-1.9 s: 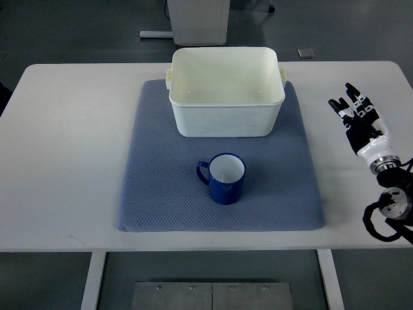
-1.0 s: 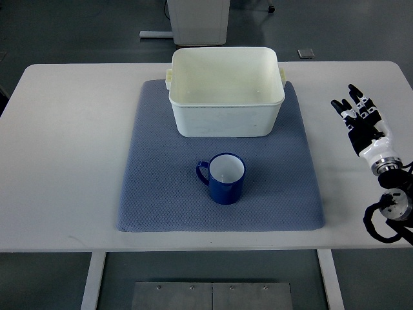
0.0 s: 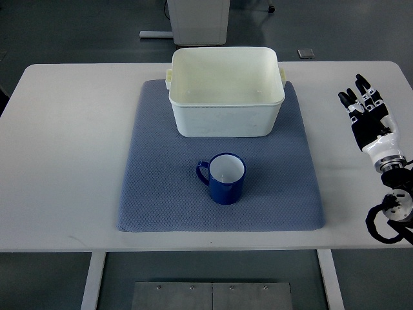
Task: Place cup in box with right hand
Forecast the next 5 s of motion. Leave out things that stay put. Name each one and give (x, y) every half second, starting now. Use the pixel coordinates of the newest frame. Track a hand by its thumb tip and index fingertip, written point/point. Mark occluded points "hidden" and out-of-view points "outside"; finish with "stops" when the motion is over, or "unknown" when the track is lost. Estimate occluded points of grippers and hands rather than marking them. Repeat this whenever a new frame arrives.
right robot hand: (340, 94)/(358, 76) (332, 113)/(347, 92) (327, 136)/(339, 110) (319, 166)/(325, 132) (290, 184)/(292, 142) (267, 183)/(268, 139) (250, 189)/(251, 144) (233, 195)/(234, 149) (228, 192)/(230, 147) (223, 192)/(226, 148) (217, 194)/(220, 151)

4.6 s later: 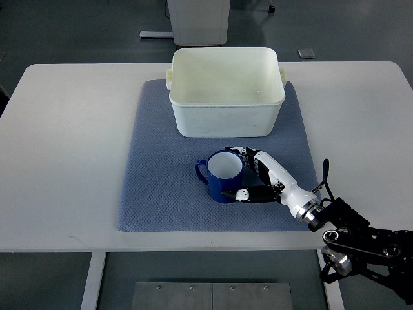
blue mug with white interior: (223, 176) (223, 178) (223, 179) (221, 178) (225, 169) (231, 159) (236, 148) (228, 113) (220, 78) (220, 52) (228, 47)
right robot hand: (222, 192)/(225, 149) (216, 194)/(218, 151) (210, 196)/(212, 154) (208, 193)/(210, 156) (211, 184)/(212, 147) (216, 175)/(215, 135) (221, 165)/(218, 123) (211, 127)/(212, 89) (202, 89)/(206, 56) (202, 60)/(208, 31) (211, 52)/(217, 26)

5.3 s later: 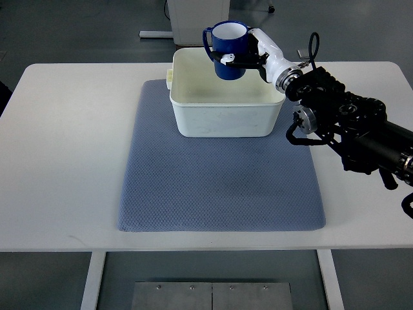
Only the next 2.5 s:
blue mug with white interior: (228, 50) (231, 59) (215, 87) (203, 99) (202, 100) (202, 107)
right robot hand: (212, 54)/(217, 30) (215, 63)/(220, 38) (212, 69)/(220, 37) (210, 66)/(220, 30) (223, 53)/(233, 16) (283, 46)/(299, 16)

